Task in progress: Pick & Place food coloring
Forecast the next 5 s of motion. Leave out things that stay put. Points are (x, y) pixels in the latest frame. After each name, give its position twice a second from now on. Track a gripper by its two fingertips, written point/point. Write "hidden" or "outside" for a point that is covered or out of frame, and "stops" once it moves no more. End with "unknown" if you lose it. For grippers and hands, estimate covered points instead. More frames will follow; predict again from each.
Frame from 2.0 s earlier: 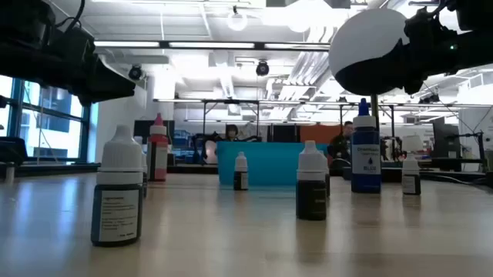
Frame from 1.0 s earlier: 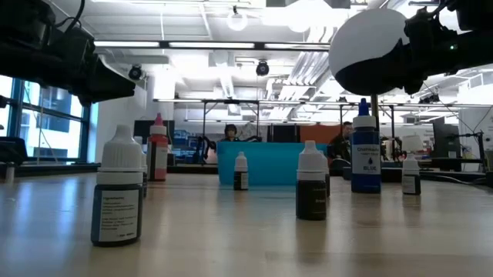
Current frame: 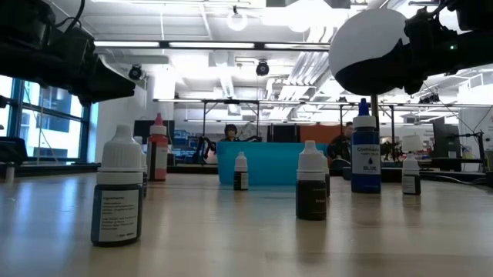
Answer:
large blue food coloring bottle: (365, 148) (365, 148) (365, 148) (365, 148) (365, 148) (365, 148) (365, 148) (364, 148) (362, 148) (340, 120) (306, 95)
robot's right gripper: (358, 72)/(360, 78) (358, 72)/(360, 78) (358, 72)/(360, 78) (358, 72)/(360, 78) (359, 76)/(360, 77) (358, 58)/(358, 69) (374, 43)/(362, 57) (362, 101)/(351, 106) (355, 115)/(346, 118) (346, 101)/(344, 104) (299, 63)/(300, 64)

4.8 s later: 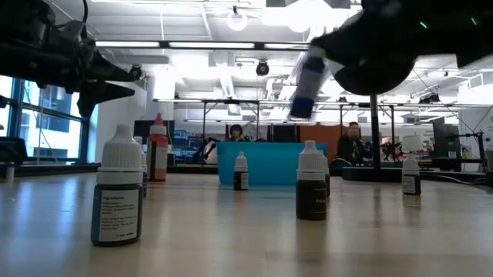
large blue food coloring bottle: (308, 79) (303, 119) (298, 151) stops
large red food coloring bottle: (158, 148) (158, 148) (158, 148) (158, 148) (158, 148) (158, 148) (158, 148) (159, 146) (194, 103) (247, 101) (274, 137)
robot's left gripper: (134, 92)/(133, 80) (134, 93)/(134, 81) (133, 92)/(133, 79) (132, 87)/(128, 73) (134, 82)/(128, 68) (148, 103)/(146, 96) (163, 116)/(161, 112) (169, 120)/(168, 119) (199, 66)/(199, 65) (261, 73)/(262, 71) (278, 121)/(280, 121)
robot's right gripper: (305, 43)/(304, 45) (298, 103)/(300, 104) (291, 129)/(293, 130) (286, 123)/(292, 125) (285, 70)/(290, 74) (295, 29)/(298, 37) (296, 32)/(299, 39) (296, 35)/(299, 42) (296, 31)/(298, 40) (303, 32)/(305, 40) (305, 29)/(307, 37)

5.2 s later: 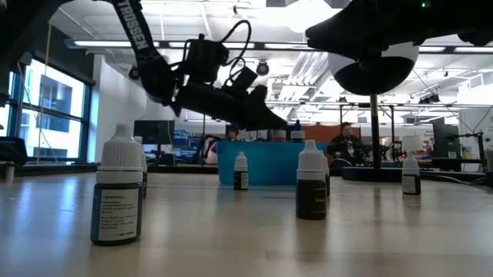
large purple food coloring bottle: hidden hidden hidden hidden hidden hidden (323, 41) (273, 90) (255, 135) (259, 147) (261, 152)
robot's left gripper: (285, 124)/(286, 123) (289, 127)/(292, 126) (289, 85)/(293, 80) (276, 40)/(276, 31) (276, 35)/(275, 24) (276, 33)/(276, 21) outside (242, 24)/(243, 17) (221, 59)/(223, 55) (217, 64)/(218, 61) (208, 65)/(207, 59)
robot's right gripper: (306, 32)/(307, 41) (306, 33)/(307, 42) (321, 0)/(312, 15) outside outside outside outside (260, 68)/(261, 68) (242, 111)/(244, 112) (248, 121)/(251, 122) (245, 120)/(253, 121)

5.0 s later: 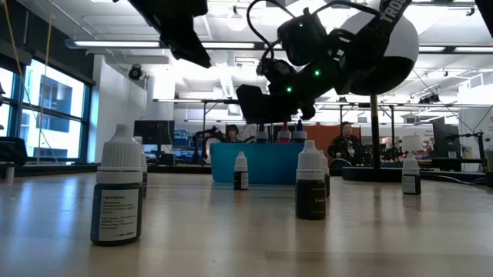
large dark green food coloring bottle: hidden hidden hidden hidden hidden (55, 57) (211, 56) (228, 120) (238, 152) stops
robot's left gripper: (208, 65)/(207, 59) (88, 47)/(63, 25) outside outside outside outside (209, 36)/(209, 36) (232, 110)/(233, 109) (239, 130)/(240, 130) (240, 116)/(243, 113) (234, 81)/(236, 78)
robot's right gripper: (245, 120)/(253, 121) (225, 98)/(232, 98) (223, 97)/(231, 97) (223, 97)/(231, 98) (223, 97)/(231, 98) (235, 35)/(242, 37) (290, 41)/(294, 44) (291, 61)/(296, 63) (291, 62)/(296, 64) (290, 62)/(292, 66) (311, 124)/(304, 129)

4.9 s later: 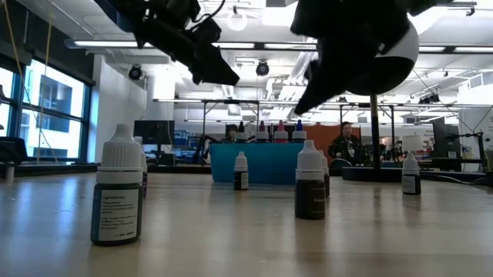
small dark red dropper bottle: (322, 175) (322, 175) (322, 175) (322, 175) (303, 131) (287, 97) hidden hidden hidden hidden hidden
robot's left gripper: (236, 82)/(238, 78) (230, 88)/(232, 84) (229, 89)/(231, 85) (229, 90)/(230, 86) (229, 90)/(230, 86) (229, 90)/(230, 86) (229, 90)/(230, 86) (229, 90)/(230, 86) (233, 78)/(231, 73) (227, 76)/(215, 68) (236, 145)/(233, 142)
robot's right gripper: (301, 111)/(297, 116) (307, 147)/(300, 149) (314, 155)/(308, 156) (316, 179)/(310, 177) (308, 173)/(307, 173) (281, 94)/(283, 95) (288, 152)/(290, 152) (289, 161)/(292, 160) (285, 143)/(289, 144) (282, 103)/(286, 107) (285, 94)/(289, 98)

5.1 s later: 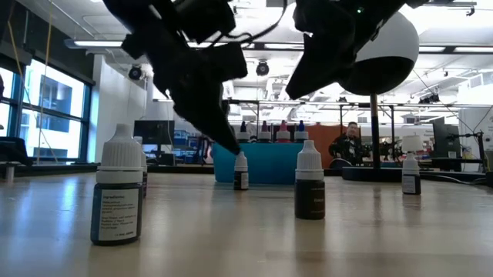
large blue food coloring bottle: (301, 151) (301, 151) (301, 151) (301, 151) (299, 151) (285, 151) (281, 151) (279, 151) hidden (279, 151) (279, 151)
large red food coloring bottle: (283, 151) (283, 151) (283, 151) (283, 151) (280, 151) (269, 151) (265, 151) stops
large purple food coloring bottle: (264, 152) (264, 152) (264, 152) (264, 152) (262, 152) (252, 152) (249, 152) stops
large dark green food coloring bottle: (243, 152) (243, 152) (243, 152) (243, 152) (242, 152) (234, 152) stops
small dark green dropper bottle: (241, 172) (251, 172) (259, 168) hidden hidden hidden hidden hidden hidden hidden hidden
small brown dropper bottle: (310, 182) (310, 182) (310, 182) (310, 182) (310, 182) (310, 182) (310, 182) (306, 179) (283, 165) (254, 115) hidden
blue plastic bin: (267, 163) (267, 163) (267, 163) (267, 163) (264, 163) (247, 163) (242, 163) stops
robot's left gripper: (238, 152)/(234, 149) (253, 169)/(252, 168) (259, 161)/(259, 160) (240, 105)/(241, 104) (239, 153)/(240, 152) (234, 160)/(235, 160) (236, 149)/(237, 149) (242, 99)/(242, 94) (244, 73)/(243, 66) (236, 42)/(235, 34) (221, 53)/(220, 47)
robot's right gripper: (286, 93)/(290, 97) (287, 90)/(291, 94) (287, 90)/(291, 95) (287, 91)/(291, 95) (287, 91)/(291, 95) (275, 110)/(274, 115) (282, 104)/(271, 114) (304, 125)/(281, 136) (275, 179)/(263, 182) (219, 95)/(221, 98) (228, 129)/(232, 129)

